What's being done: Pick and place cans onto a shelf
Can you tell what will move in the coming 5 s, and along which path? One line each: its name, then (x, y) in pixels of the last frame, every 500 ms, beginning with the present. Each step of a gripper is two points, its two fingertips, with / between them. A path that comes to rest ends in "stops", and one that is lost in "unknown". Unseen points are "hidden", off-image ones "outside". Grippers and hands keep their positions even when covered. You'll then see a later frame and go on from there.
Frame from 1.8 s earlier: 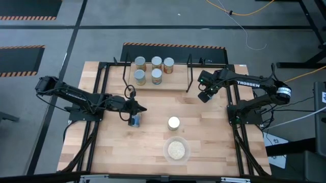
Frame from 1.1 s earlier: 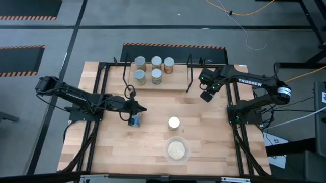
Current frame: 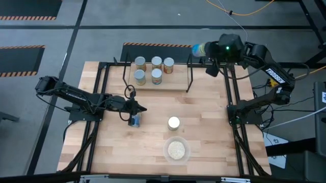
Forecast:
blue and green can: (201, 50) (183, 54) (176, 71) (176, 77) (178, 73) (180, 68) stops
robot's right gripper: (206, 55)/(206, 55) (190, 59)/(190, 59) (181, 72)/(181, 72) (179, 77)/(179, 77) (181, 73)/(181, 73) (183, 68)/(183, 68) (183, 68)/(183, 68) (183, 68)/(183, 68) (183, 69)/(183, 67) (183, 69)/(183, 67) (177, 68)/(177, 66)

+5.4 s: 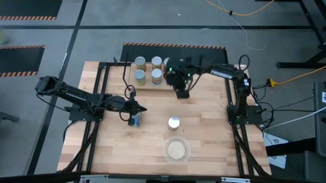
blue and green can: (135, 118) (135, 118) (135, 118) (135, 118) (135, 118) (135, 118) (135, 118) (134, 120) (132, 122) (130, 123) (130, 124)
robot's left gripper: (147, 110)/(147, 110) (147, 108)/(147, 110) (148, 101)/(149, 105) (151, 93)/(152, 97) (142, 95)/(144, 97) (146, 105)/(148, 107) (145, 107)/(147, 109) (142, 110)/(144, 112) (138, 114)/(140, 116) (136, 115)/(137, 117) (136, 116)/(137, 117)
robot's right gripper: (174, 89)/(174, 87) (181, 106)/(181, 104) (189, 108)/(189, 106) (191, 111)/(191, 109) stops

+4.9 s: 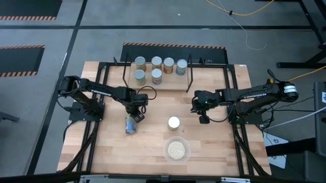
blue and green can: (130, 124) (130, 125) (129, 125) (129, 125) (129, 127) (128, 129) (128, 131) (129, 129) (130, 128) (129, 129) (127, 129)
robot's left gripper: (136, 116)/(137, 117) (136, 116)/(137, 116) (136, 117)/(137, 118) (133, 117)/(136, 119) (133, 118)/(135, 120) (132, 121)/(134, 123) (133, 122)/(133, 122) (134, 121)/(134, 121) (139, 117)/(139, 117) (148, 109)/(149, 110) (148, 109)/(150, 111)

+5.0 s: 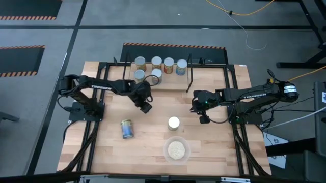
blue and green can: (127, 129) (130, 128) hidden (128, 129) (129, 128) (130, 128) (130, 129) (130, 130) (130, 132) (132, 131) (134, 131)
robot's left gripper: (148, 109)/(150, 111) (143, 115)/(145, 117) (134, 134)/(136, 136) (123, 150)/(125, 153) (123, 149)/(125, 152) (126, 143)/(128, 146) (125, 138)/(128, 140) (125, 136)/(128, 139) (124, 137)/(127, 140) (123, 137)/(126, 139) (125, 133)/(128, 135)
robot's right gripper: (190, 112)/(190, 110) (181, 108)/(181, 106) (161, 104)/(160, 102) (141, 108)/(141, 106) (134, 110)/(134, 108) (133, 109)/(133, 107) (133, 117)/(132, 115) (133, 122)/(132, 120) (132, 125)/(132, 123) (131, 127)/(130, 125) (133, 131)/(132, 129)

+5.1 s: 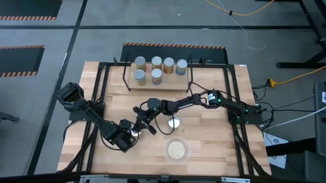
blue and green can: (134, 131) (135, 131) (137, 132) (138, 132) hidden hidden hidden (106, 141) hidden hidden hidden
robot's left gripper: (125, 133)/(128, 135) (121, 136)/(124, 138) (127, 141)/(129, 145) (139, 136)/(141, 140) (144, 134)/(146, 138) (145, 133)/(147, 136) (143, 135)/(145, 139) (123, 156)/(125, 160) (99, 155)/(103, 157) (97, 153)/(101, 155) (98, 152)/(102, 153)
robot's right gripper: (133, 131)/(132, 129) (135, 127)/(133, 126) (143, 114)/(142, 112) (175, 106)/(174, 104) (186, 113)/(185, 111) (186, 117)/(185, 115) (183, 117)/(182, 115) (174, 115)/(173, 113) stops

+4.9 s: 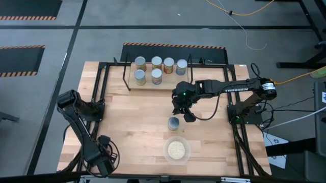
blue and green can: hidden (103, 137) (111, 134) (125, 133) (137, 131) (143, 130) (147, 129) (150, 129) (153, 128) stops
robot's left gripper: (96, 153)/(101, 154) (114, 140)/(118, 142) (113, 137)/(117, 139) (110, 141)/(114, 143) (122, 138)/(125, 141) (136, 137)/(138, 141) (143, 137)/(145, 141) (144, 135)/(146, 139) (146, 135)/(149, 138) (150, 137)/(153, 141) (153, 133)/(156, 136)
robot's right gripper: (174, 115)/(173, 113) (174, 115)/(173, 113) (174, 115)/(173, 113) (173, 114)/(172, 113) (159, 112)/(158, 110) (146, 114)/(146, 113) (142, 115)/(141, 113) (144, 117)/(144, 115) stops

